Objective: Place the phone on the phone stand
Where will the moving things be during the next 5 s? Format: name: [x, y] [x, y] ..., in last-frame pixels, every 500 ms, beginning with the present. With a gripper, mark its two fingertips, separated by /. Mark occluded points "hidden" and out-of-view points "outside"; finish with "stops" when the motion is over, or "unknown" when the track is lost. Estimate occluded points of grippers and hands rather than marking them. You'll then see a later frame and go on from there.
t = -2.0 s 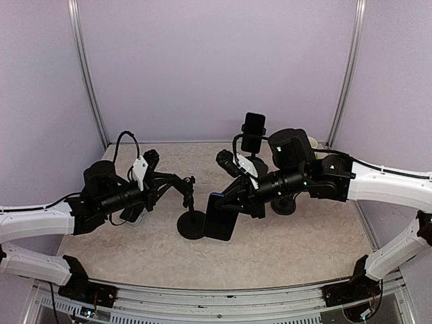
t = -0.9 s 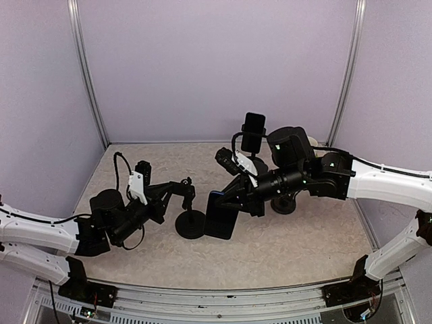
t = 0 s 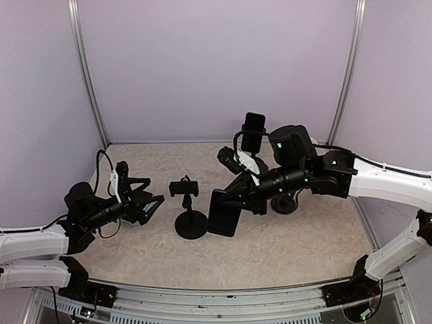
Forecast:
blue-edged black phone: [224, 213] [226, 214] [226, 214] [226, 215] [226, 215] [218, 209] [213, 203] [217, 205] [219, 207] stops
robot's left gripper: [150, 181]/[163, 198] [170, 187]/[173, 203] [172, 183]/[175, 194] [172, 185]/[175, 193] [173, 186]/[175, 191] [179, 189]/[179, 190] [161, 174]/[169, 188] [173, 180]/[176, 197] [176, 175]/[176, 186] stops
robot's right gripper: [219, 201]/[220, 198] [221, 202]/[221, 199] [221, 202]/[221, 199] [221, 202]/[221, 200] [220, 204]/[220, 201] [205, 191]/[206, 188] [205, 190]/[205, 187] [211, 193]/[211, 190] [211, 195]/[211, 193] stops

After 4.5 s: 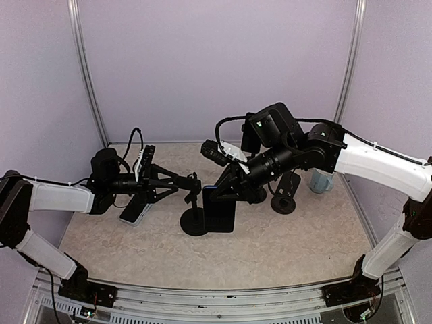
blue-edged black phone: [219, 209] [219, 208] [219, 208] [201, 195] [190, 199] [188, 203] [188, 205] [187, 204] [186, 206] stops
black clamp phone stand with round base: [193, 206] [193, 206] [194, 206] [197, 211] [197, 219] [197, 222] [196, 223] [196, 223] [193, 224] stops
robot's left gripper: [177, 177]/[177, 188] [178, 177]/[178, 187] [179, 180]/[179, 185] [185, 186]/[186, 190] [186, 193]/[187, 197] [185, 195]/[186, 200] [182, 197]/[183, 201] [177, 197]/[179, 202] [174, 197]/[176, 202] [171, 199]/[173, 204] [168, 200]/[170, 205]
robot's right gripper: [212, 197]/[212, 194] [211, 197]/[211, 194] [211, 196]/[211, 193] [194, 179]/[194, 177] [181, 189]/[180, 186] [185, 189]/[183, 186] [185, 195]/[184, 192] [188, 195]/[187, 193] [187, 197]/[186, 194] [185, 201]/[185, 198] [186, 202]/[185, 199]

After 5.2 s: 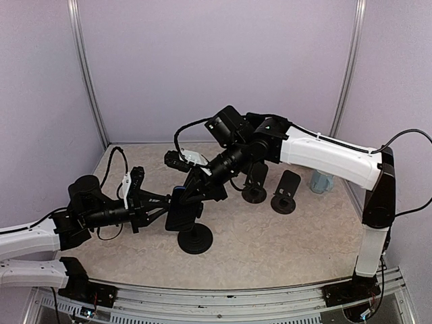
robot's left gripper: [167, 199]/[169, 204] [166, 200]/[168, 205] [164, 198]/[166, 203] [163, 199]/[163, 203] [167, 202]/[168, 206] [168, 202]/[169, 207] [168, 200]/[170, 211] [165, 197]/[168, 214] stops
robot's right gripper: [185, 201]/[185, 198] [185, 201]/[185, 198] [185, 200]/[185, 197] [186, 198]/[186, 195] [188, 200]/[188, 197] [187, 200]/[187, 198] [188, 200]/[188, 197] [187, 200]/[186, 198] [185, 201]/[185, 196] [187, 203]/[188, 194] [190, 205]/[191, 191]

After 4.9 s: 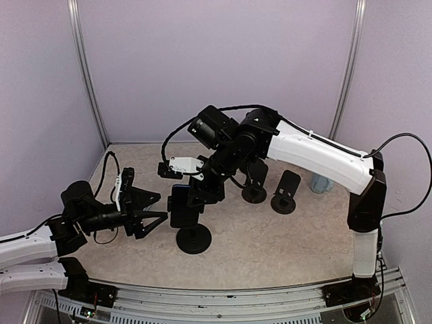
robot's left gripper: [160, 196]/[166, 215] [158, 194]/[166, 213] [156, 192]/[165, 211] [159, 187]/[169, 204] [163, 191]/[170, 204] [164, 193]/[168, 207] [164, 196]/[167, 209] [163, 200]/[167, 213] [164, 199]/[167, 212] [169, 206]/[170, 217] [172, 210]/[172, 215]
robot's right gripper: [190, 205]/[191, 192] [188, 204]/[190, 181] [195, 201]/[198, 175] [212, 208]/[217, 188] [203, 207]/[207, 190] [195, 218]/[198, 204] [195, 215]/[196, 209] [195, 215]/[196, 209] [198, 217]/[198, 212] stops

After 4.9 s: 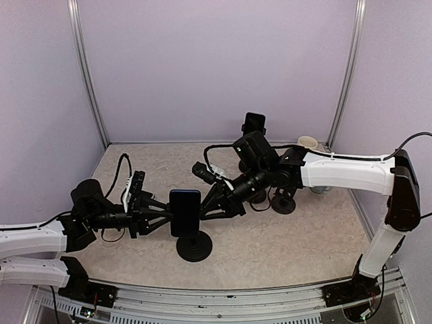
blue-edged black phone: [185, 213] [186, 214] [188, 214] [190, 210] [189, 205] [190, 189] [196, 164] [202, 149] [205, 140] stops
black clamp phone stand with round base: [190, 232] [191, 233] [193, 233] [195, 231] [197, 228] [199, 214] [203, 188] [206, 172] [209, 161] stops
robot's left gripper: [172, 209]/[172, 216] [173, 212]/[173, 217] [176, 213]/[176, 218] [177, 208]/[178, 213] [178, 206]/[179, 210] [165, 171]/[171, 194] [151, 178]/[158, 200] [150, 188]/[156, 209] [151, 191]/[157, 211] [154, 192]/[160, 212] [156, 194]/[163, 213]
robot's right gripper: [200, 218]/[200, 213] [202, 218]/[201, 213] [204, 218]/[204, 213] [204, 212]/[204, 208] [205, 210]/[205, 205] [201, 188]/[202, 185] [207, 167]/[209, 164] [213, 141]/[215, 139] [215, 142]/[216, 139] [213, 136]/[215, 131] [223, 124]/[228, 118]

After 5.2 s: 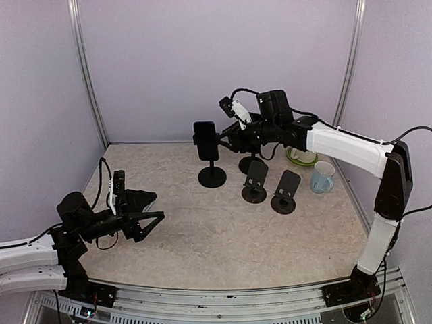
blue-edged black phone: [207, 141] [207, 141] [207, 141] [206, 140] [207, 140] [207, 138] [211, 134] [209, 133] stops
black clamp phone stand with round base: [210, 161] [210, 161] [210, 161] [210, 160] [210, 160] [210, 159] [211, 155] [210, 153] stops
robot's left gripper: [155, 195]/[163, 214] [151, 192]/[160, 210] [148, 194]/[158, 210] [146, 194]/[156, 210] [145, 194]/[155, 210] [146, 195]/[156, 211] stops
robot's right gripper: [217, 141]/[224, 134] [217, 181]/[222, 178] [218, 195]/[224, 192] [213, 193]/[219, 191] [212, 192]/[218, 190] [210, 190]/[216, 188] [210, 185]/[217, 184] [209, 184]/[215, 182] [204, 183]/[211, 181] [202, 183]/[208, 181] [201, 193]/[207, 190]

